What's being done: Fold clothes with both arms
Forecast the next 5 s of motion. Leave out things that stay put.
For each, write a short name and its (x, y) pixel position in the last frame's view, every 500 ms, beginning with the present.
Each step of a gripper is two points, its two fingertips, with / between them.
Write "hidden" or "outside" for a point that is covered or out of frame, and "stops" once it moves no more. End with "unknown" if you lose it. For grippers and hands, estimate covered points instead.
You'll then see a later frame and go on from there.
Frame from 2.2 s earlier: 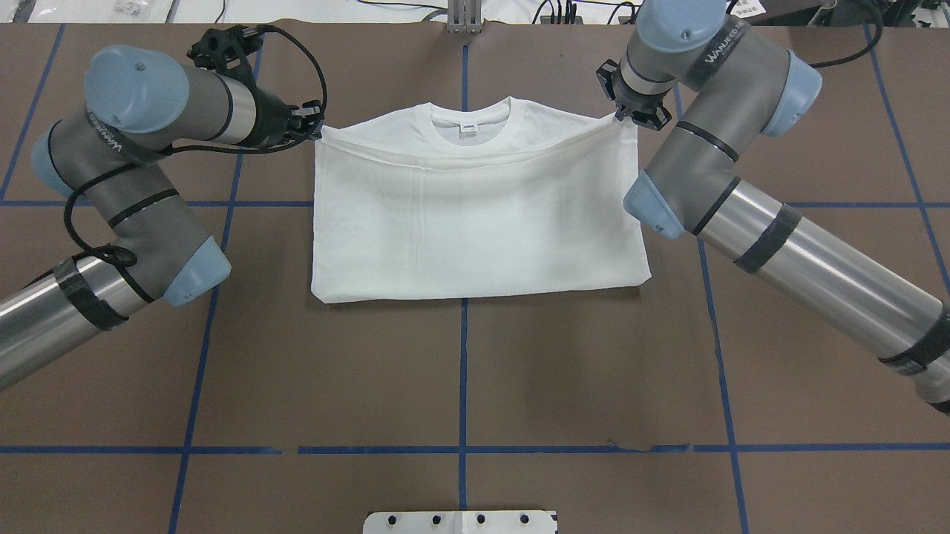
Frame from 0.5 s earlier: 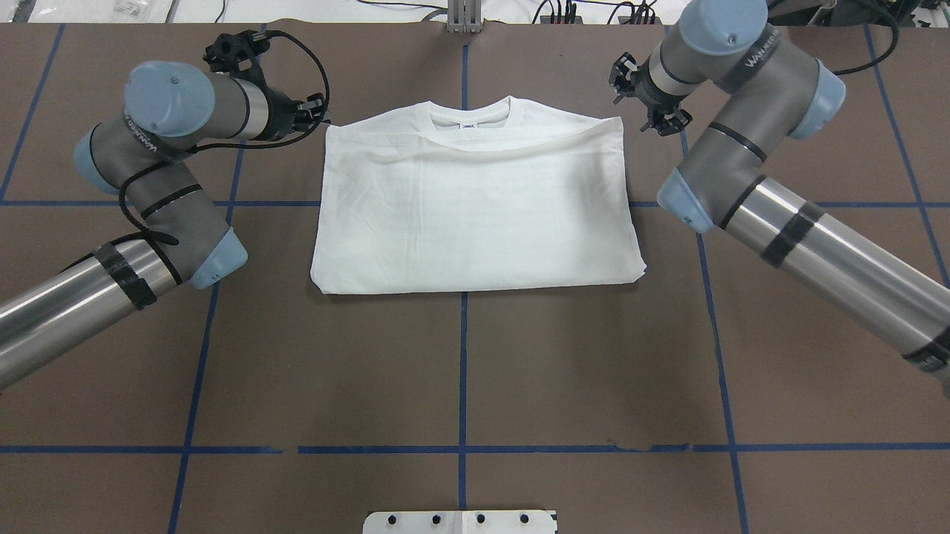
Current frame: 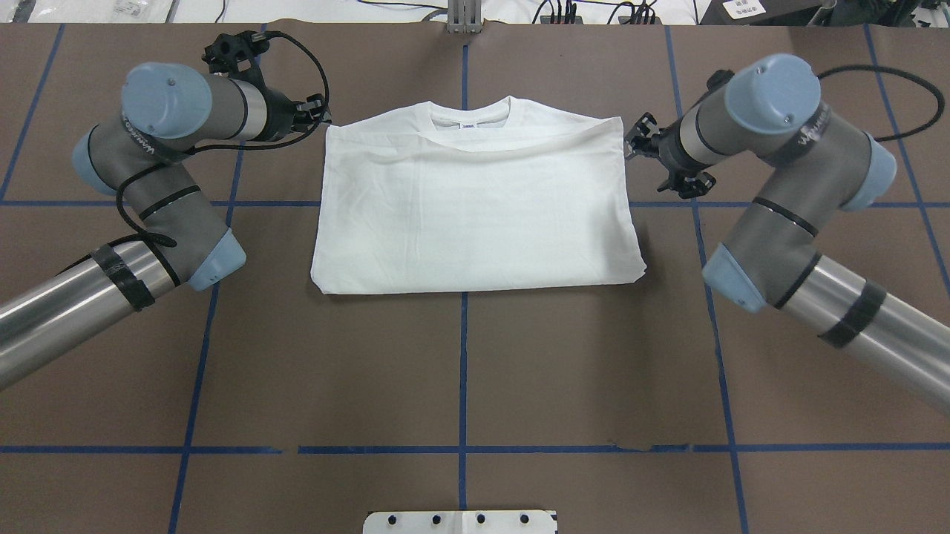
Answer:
white T-shirt: (475, 200) (475, 200) (475, 200) (475, 200) (478, 202) (509, 236) (550, 332) (561, 360) stops
robot's left gripper: (306, 125)/(329, 118) (304, 125)/(330, 119) (303, 126)/(330, 120) (302, 127)/(328, 121) (296, 131)/(323, 124) (312, 142)/(339, 134) (348, 199)/(374, 187) (368, 268)/(397, 251) (355, 299)/(389, 278) (361, 320)/(396, 300) (362, 316)/(391, 299)
robot's right gripper: (635, 191)/(664, 223) (630, 233)/(659, 270) (623, 251)/(651, 286) (625, 258)/(646, 286) (633, 270)/(635, 271) (654, 334)/(655, 336) (641, 526)/(643, 528) (631, 485)/(656, 513) (648, 330)/(693, 382) (643, 307)/(688, 357) (643, 306)/(688, 356)

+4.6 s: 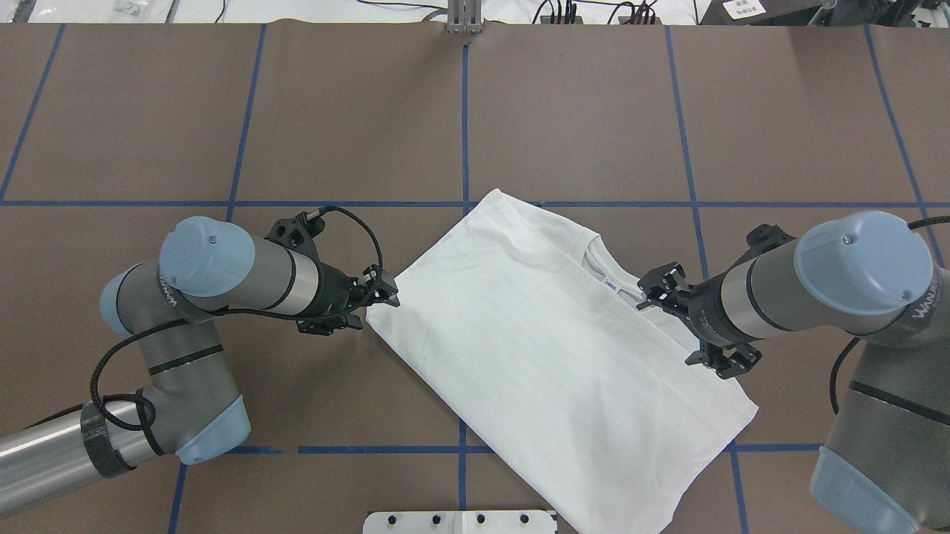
white T-shirt: (561, 360) (561, 360) (552, 353) (484, 298) (441, 236) stops
robot's left gripper: (361, 321)/(395, 302) (368, 313)/(386, 302) (359, 282)/(359, 282) (338, 186)/(339, 185) (356, 76)/(357, 75) (330, 95)/(356, 84) (308, 122)/(335, 110) (303, 126)/(332, 114) stops
robot's right gripper: (643, 307)/(688, 357) (643, 306)/(688, 356) (645, 304)/(689, 353) (646, 300)/(689, 349) (638, 286)/(680, 335) (585, 289)/(625, 337) (528, 333)/(569, 377) (507, 340)/(545, 382) (508, 339)/(542, 377) (508, 339)/(541, 376) (508, 342)/(535, 372)

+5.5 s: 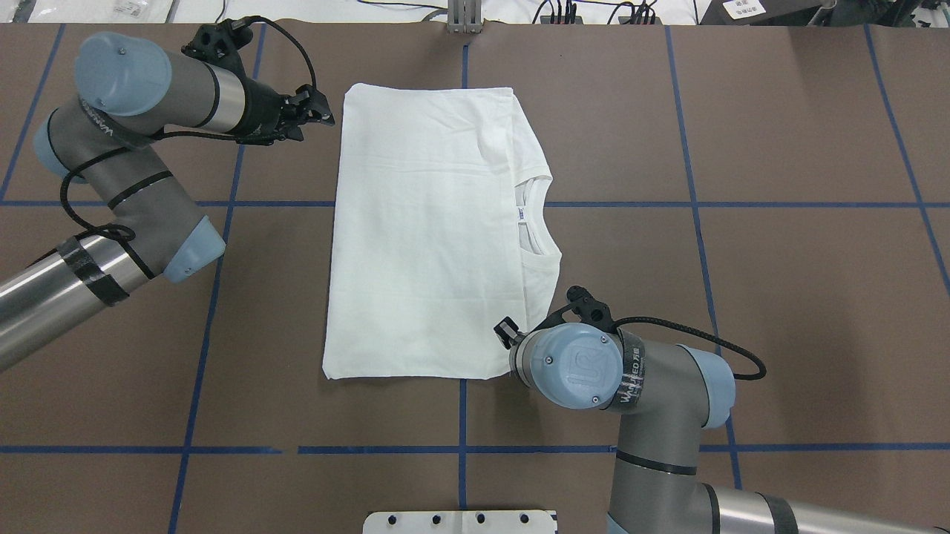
white T-shirt: (438, 233) (440, 236) (442, 239) (442, 240) (442, 240) (442, 241) (444, 252) (447, 283) (439, 318) (439, 292) (442, 287)
robot's left gripper: (303, 134)/(332, 120) (307, 139)/(336, 124) (335, 252)/(362, 234) (325, 339)/(352, 321) (331, 370)/(358, 352) (333, 379)/(359, 362) (350, 374)/(351, 374) (366, 430)/(367, 429) (361, 446)/(363, 445) (347, 350)/(348, 349) (353, 281)/(354, 280)
robot's right gripper: (515, 352)/(526, 364) (520, 356)/(522, 358) (523, 357)/(525, 360) (522, 358)/(525, 361) (522, 358)/(524, 361) (520, 358)/(522, 361) (519, 360)/(521, 362) (528, 415)/(530, 418) (542, 405)/(544, 409) (526, 306)/(528, 309) (516, 252)/(518, 255)

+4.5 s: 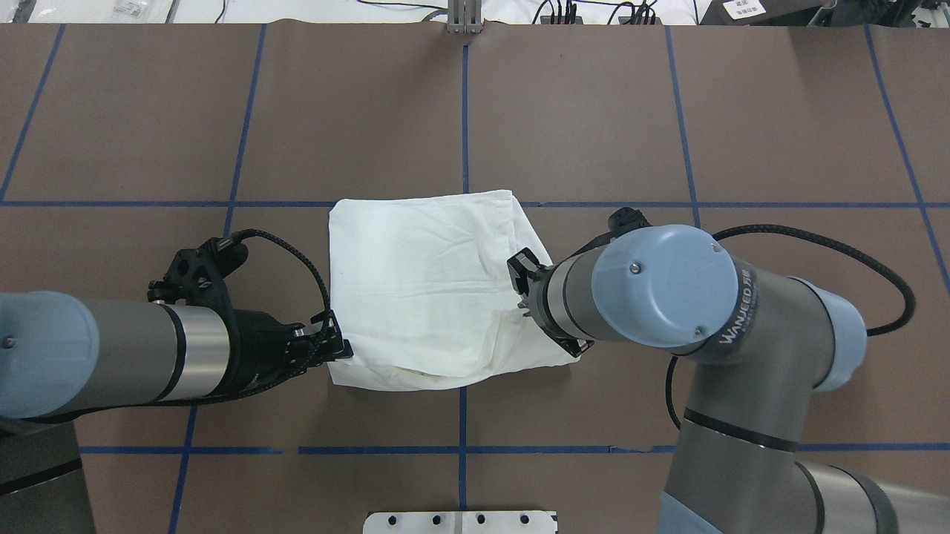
white T-shirt: (439, 292) (442, 287) (438, 279) (433, 271) (429, 264) stops
robot's left gripper: (347, 350)/(348, 349) (353, 281)/(354, 280) (332, 192)/(340, 188) (288, 157)/(328, 140) (241, 162)/(288, 159) (104, 158)/(152, 177) outside/(40, 172) outside outside stops
robot's right gripper: (526, 306)/(528, 309) (516, 252)/(518, 255) (500, 185)/(520, 206) (539, 128)/(580, 161) (663, 124)/(712, 149) (829, 132)/(886, 137) (949, 133)/outside outside outside outside outside

